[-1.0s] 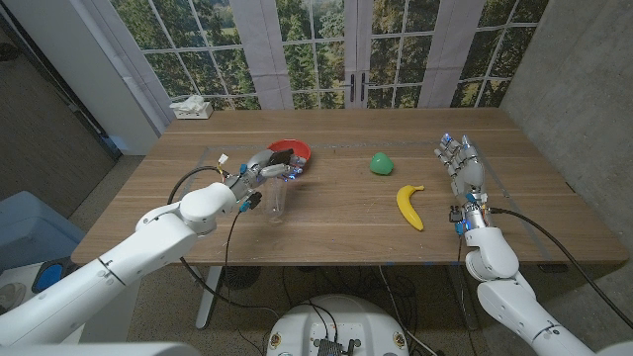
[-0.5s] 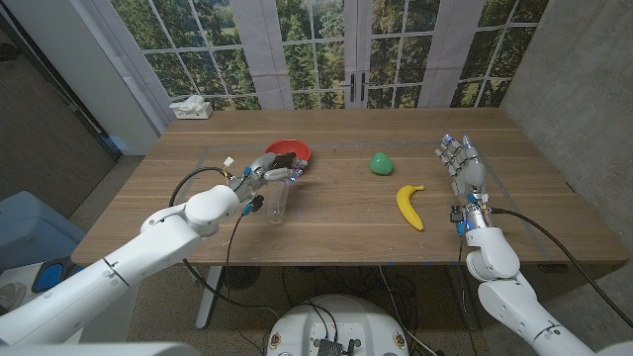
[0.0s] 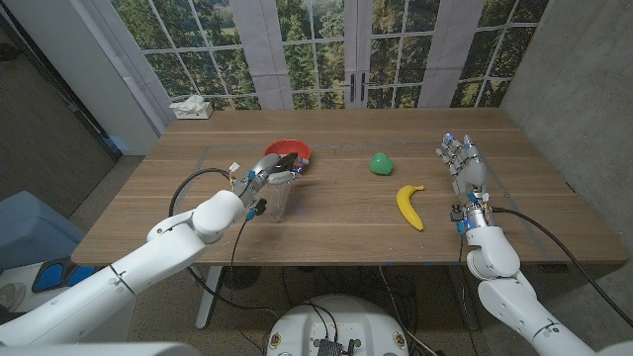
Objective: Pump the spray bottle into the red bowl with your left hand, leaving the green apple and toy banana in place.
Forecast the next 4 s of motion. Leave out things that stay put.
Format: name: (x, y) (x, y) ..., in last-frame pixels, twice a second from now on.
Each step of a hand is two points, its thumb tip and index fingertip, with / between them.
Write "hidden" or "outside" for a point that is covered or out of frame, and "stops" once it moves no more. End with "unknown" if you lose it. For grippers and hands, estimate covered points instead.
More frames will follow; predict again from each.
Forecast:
clear spray bottle with black nozzle: (281, 188) (282, 191) (280, 195) (283, 199) (303, 204) (323, 204) stops
left robot hand: (296, 175)/(306, 161) (297, 179)/(302, 159) (299, 185)/(299, 161) (300, 191)/(297, 163) (299, 196)/(291, 159) (297, 190)/(278, 153) (284, 171)/(269, 144) (271, 153)/(260, 135) (263, 141)/(254, 130)
right robot hand: (466, 135)/(448, 134) (463, 132)/(444, 130) (462, 129)/(443, 128) (461, 127)/(442, 126) (461, 126)/(442, 124) (459, 123)/(440, 123) (456, 122)/(436, 123) (452, 121)/(433, 123) (450, 121)/(430, 124)

